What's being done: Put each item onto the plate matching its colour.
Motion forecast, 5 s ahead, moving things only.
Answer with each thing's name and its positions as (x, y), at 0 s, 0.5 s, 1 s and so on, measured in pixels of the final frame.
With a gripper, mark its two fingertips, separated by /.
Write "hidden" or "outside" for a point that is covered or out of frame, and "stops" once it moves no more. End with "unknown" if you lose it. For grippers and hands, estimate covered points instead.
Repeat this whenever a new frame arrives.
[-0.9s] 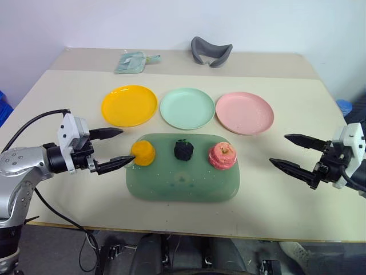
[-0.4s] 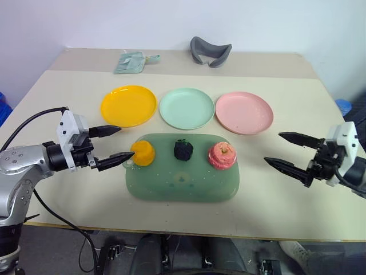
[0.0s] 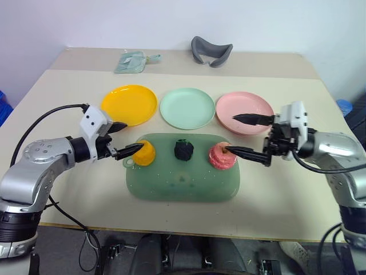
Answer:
yellow-orange fruit: (143, 153) (142, 153) (142, 131) (133, 106) (131, 103) stops
left gripper: (128, 125)/(145, 144) (138, 139)/(154, 156) (136, 121)/(154, 134) (125, 100)/(143, 104) (119, 101)/(142, 110) (138, 144)/(149, 168) (129, 158)/(133, 188) (131, 156)/(137, 186) (133, 147)/(144, 174) stops
right gripper: (232, 117)/(224, 147) (206, 117)/(201, 148) (207, 113)/(202, 144) (209, 107)/(201, 136) (208, 107)/(198, 136) (188, 125)/(181, 154) (174, 135)/(172, 160) (171, 138)/(170, 152) (174, 134)/(173, 150) (173, 133)/(172, 160) (173, 141)/(173, 156)

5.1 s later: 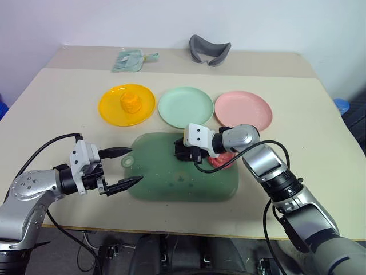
yellow-orange fruit: (131, 103) (128, 103) (124, 104) (125, 104) (126, 104) (128, 103) stops
dark green lump: (184, 150) (181, 128) (180, 102) (176, 109) (174, 114) (177, 114) stops
pink-red apple: (222, 156) (220, 155) (216, 155) (217, 155) (217, 161) (216, 170) (215, 178) (215, 178) (214, 171) (228, 114) (235, 103)
left gripper: (133, 150)/(144, 176) (134, 144)/(148, 169) (136, 138)/(153, 160) (144, 139)/(158, 163) (152, 141)/(163, 168) (154, 141)/(164, 168) (156, 142)/(165, 168) (157, 142)/(166, 168) (153, 147)/(162, 173) (152, 125)/(168, 147) (150, 130)/(167, 148)
right gripper: (173, 143)/(174, 155) (174, 118)/(171, 128) (177, 88)/(170, 96) (207, 101)/(196, 115) (226, 125)/(214, 145) (222, 141)/(214, 166) (218, 157)/(213, 187) (210, 160)/(205, 190) (208, 155)/(204, 173) (229, 99)/(218, 110) (238, 90)/(226, 98)

